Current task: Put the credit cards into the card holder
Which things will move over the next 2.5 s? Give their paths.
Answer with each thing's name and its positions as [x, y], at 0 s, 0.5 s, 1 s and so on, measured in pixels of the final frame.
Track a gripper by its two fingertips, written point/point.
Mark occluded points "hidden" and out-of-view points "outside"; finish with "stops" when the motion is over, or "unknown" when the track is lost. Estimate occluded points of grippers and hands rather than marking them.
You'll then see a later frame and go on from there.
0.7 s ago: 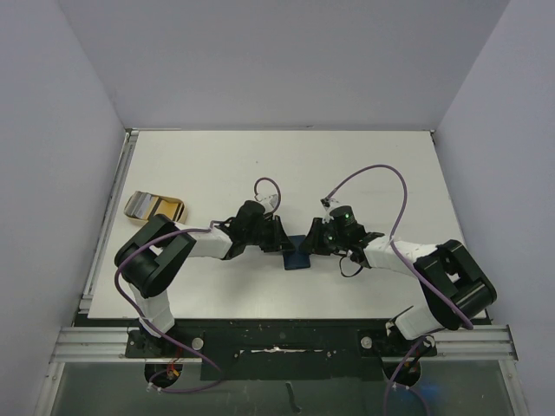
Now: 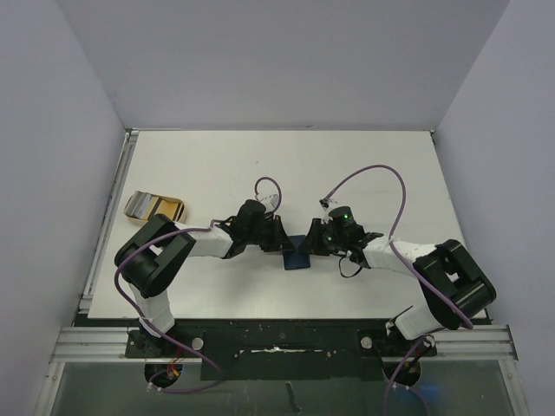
robot's left gripper: [293, 247]/[293, 247] [293, 247]/[293, 247] [289, 246]/[289, 246] [273, 240]/[276, 239] [249, 226]/[266, 223] [228, 202]/[248, 203]
robot's right gripper: [298, 249]/[300, 249] [298, 249]/[299, 249] [294, 248]/[295, 248] [293, 247]/[293, 247] [296, 239]/[312, 237] [314, 212]/[346, 214]

